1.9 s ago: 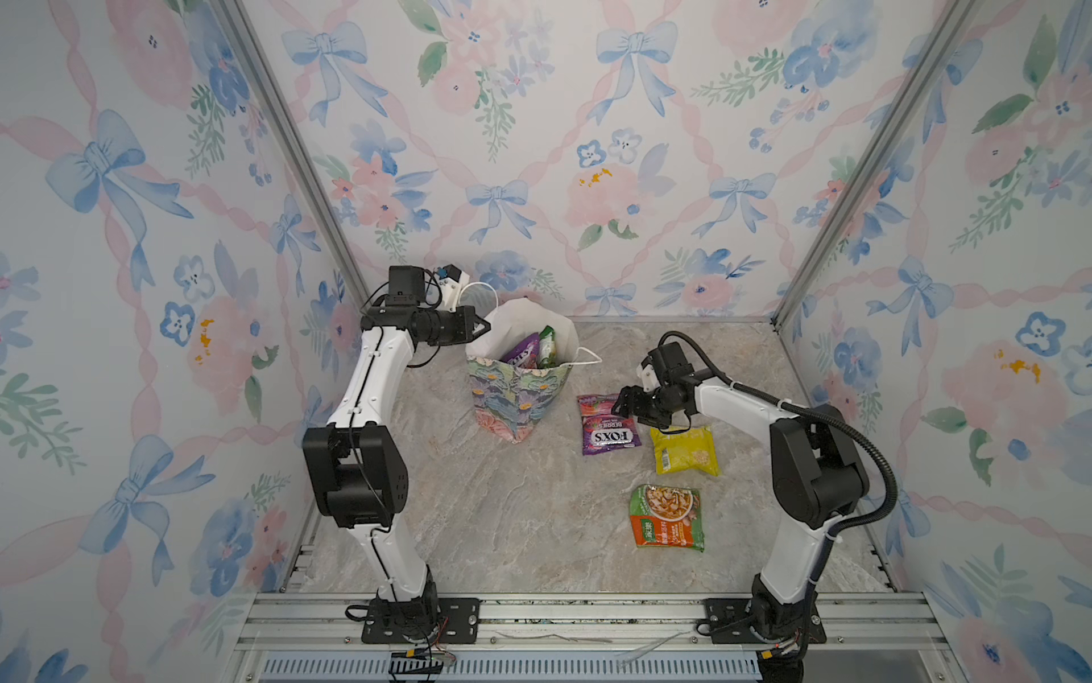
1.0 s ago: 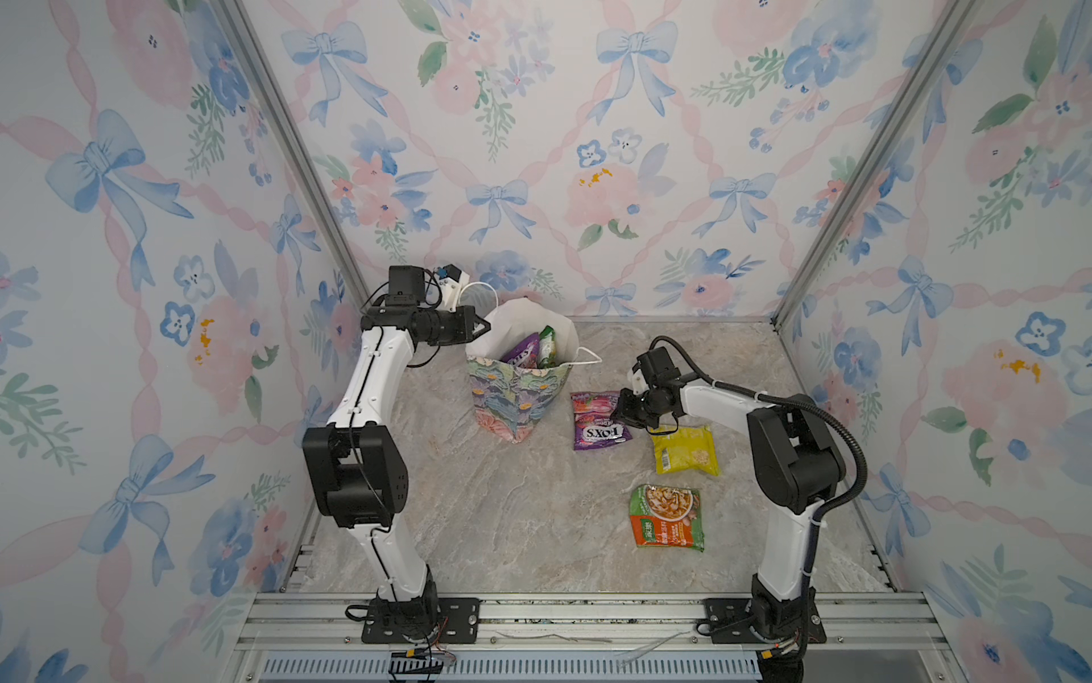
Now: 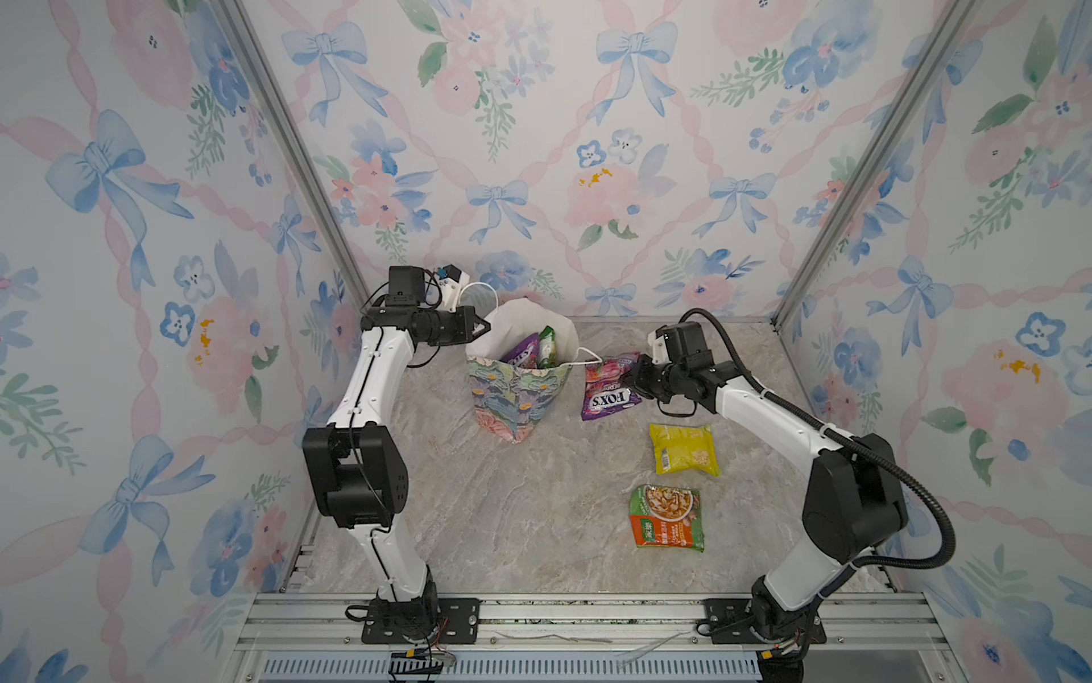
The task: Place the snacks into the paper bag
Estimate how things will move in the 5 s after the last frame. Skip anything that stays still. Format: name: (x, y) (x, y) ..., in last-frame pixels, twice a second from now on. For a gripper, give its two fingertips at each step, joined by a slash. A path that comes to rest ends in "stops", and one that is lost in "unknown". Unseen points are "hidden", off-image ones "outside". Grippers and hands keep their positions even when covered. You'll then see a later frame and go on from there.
purple Fox's candy packet: (613, 386) (633, 333) (635, 307) (589, 285) (542, 311) (535, 317) (530, 323) (527, 336) (527, 340) stops
robot's right gripper: (620, 379)/(623, 380) (645, 331)/(647, 332) (646, 305)/(649, 306) (597, 284)/(600, 285) (551, 304)/(554, 304) (544, 313)/(546, 314) (535, 318)/(538, 319) (531, 332)/(534, 333) (525, 320)/(553, 329) (529, 292)/(553, 293) (520, 334)/(539, 332)

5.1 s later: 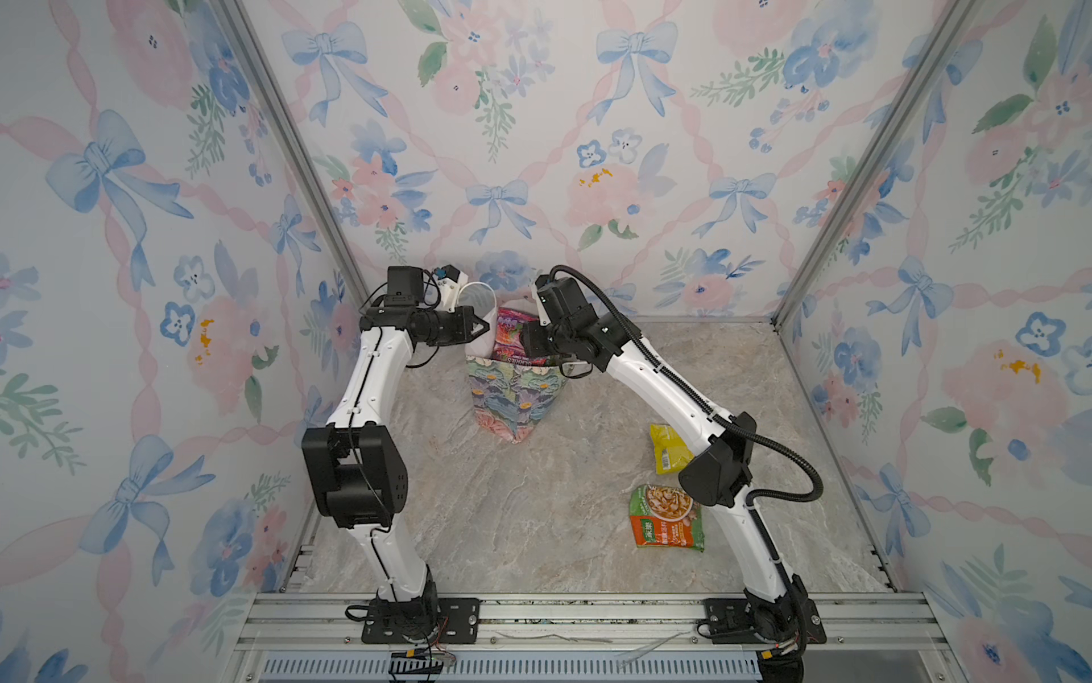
yellow snack packet: (684, 451) (684, 451) (684, 451) (684, 451) (683, 451) (662, 449) (593, 443) (585, 443) stops
robot's right gripper: (520, 338)/(539, 335) (519, 340)/(541, 339) (556, 292)/(600, 291) (678, 394)/(723, 407) (680, 433)/(721, 449) (647, 443)/(688, 451) (575, 447)/(609, 429) (590, 418)/(629, 416) (601, 447)/(627, 463) (595, 445)/(612, 459) (592, 449)/(605, 460)

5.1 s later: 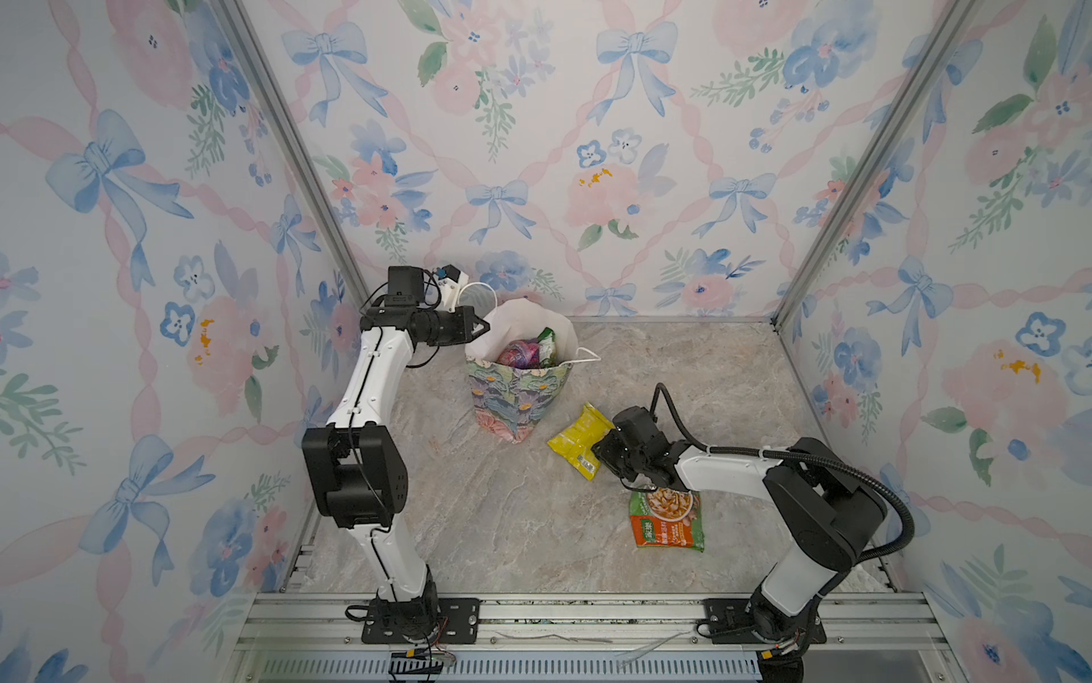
yellow snack packet: (584, 441) (586, 438) (608, 399) (605, 346) (575, 300) (551, 302) (531, 336) (513, 350) stops
robot's right gripper: (592, 449)/(602, 457) (594, 448)/(595, 449) (617, 415)/(618, 415) (644, 339)/(645, 339) (611, 289)/(612, 289) (541, 316)/(542, 316) (533, 343)/(539, 343) (533, 316)/(576, 315) (627, 374)/(671, 381) (652, 481)/(696, 496) (649, 501)/(692, 517)

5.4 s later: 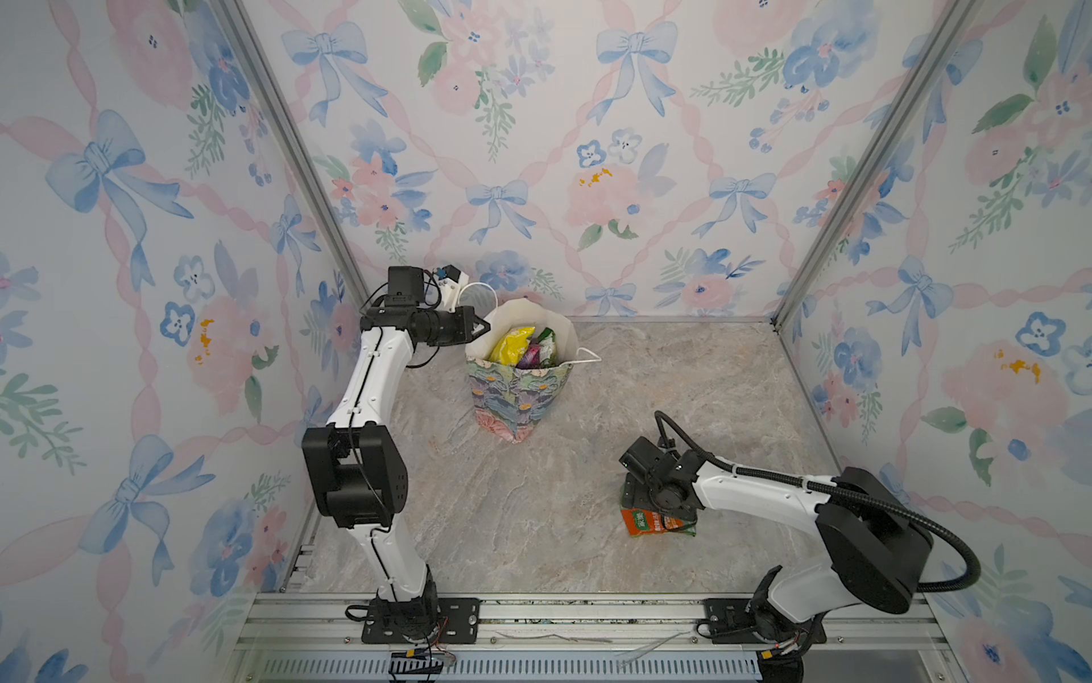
green and orange snack packet: (657, 505) (632, 490) (609, 475) (607, 473) (602, 471) (590, 468) (590, 468) (609, 443) (632, 366) (613, 302) (588, 303)
robot's right gripper: (631, 497)/(674, 506) (581, 455)/(623, 449) (632, 480)/(658, 491) (627, 485)/(646, 498) (617, 475)/(631, 487) (614, 474)/(619, 479) (616, 475)/(617, 477) (634, 450)/(636, 451) (659, 370)/(660, 371) (640, 297)/(642, 297) (589, 291)/(591, 291)

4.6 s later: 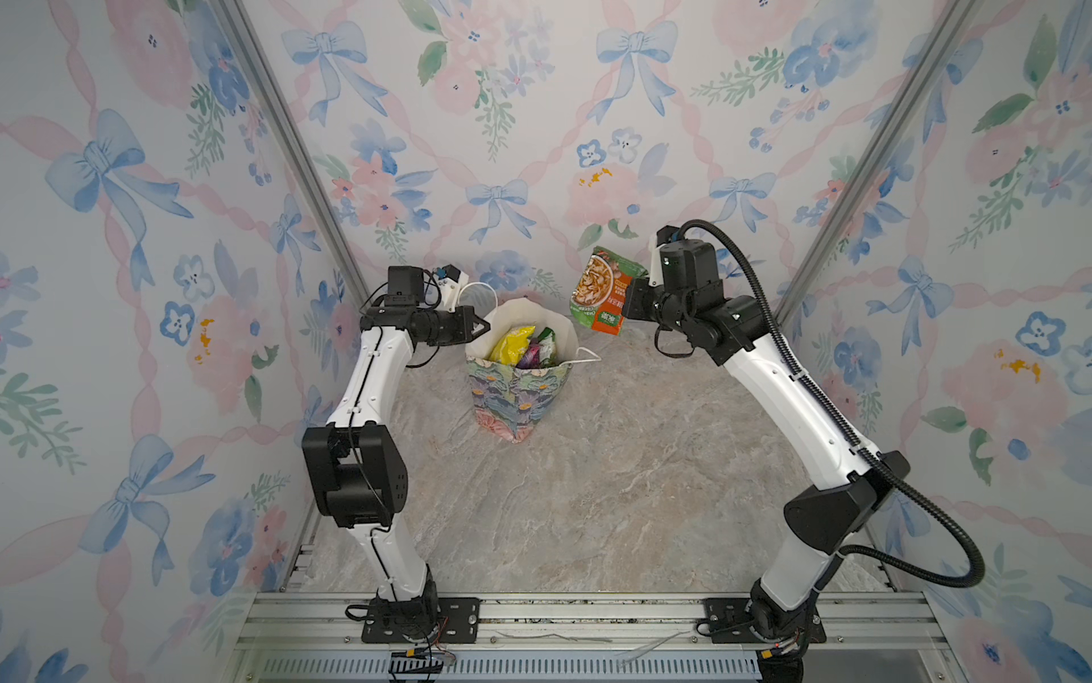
green and orange snack packet: (607, 290) (583, 307) (558, 323) (546, 334) (544, 342) (541, 350) stops
robot's left gripper: (490, 327)/(490, 327) (490, 327)/(490, 327) (490, 327)/(490, 327) (490, 327)/(490, 327) (490, 327)/(490, 327) (491, 327)/(491, 327) (486, 328)/(494, 327) (472, 322)/(500, 318) (459, 317)/(495, 327) (404, 395)/(447, 388) (405, 420)/(446, 413)
robot's right gripper: (627, 291)/(629, 291) (586, 296)/(588, 295) (574, 311)/(576, 311) (549, 332)/(551, 332) (546, 352)/(548, 352) (532, 353)/(557, 349) (525, 328)/(563, 321) (567, 312)/(612, 305) (655, 328)/(701, 329) (700, 402)/(746, 403) (708, 419)/(752, 421)

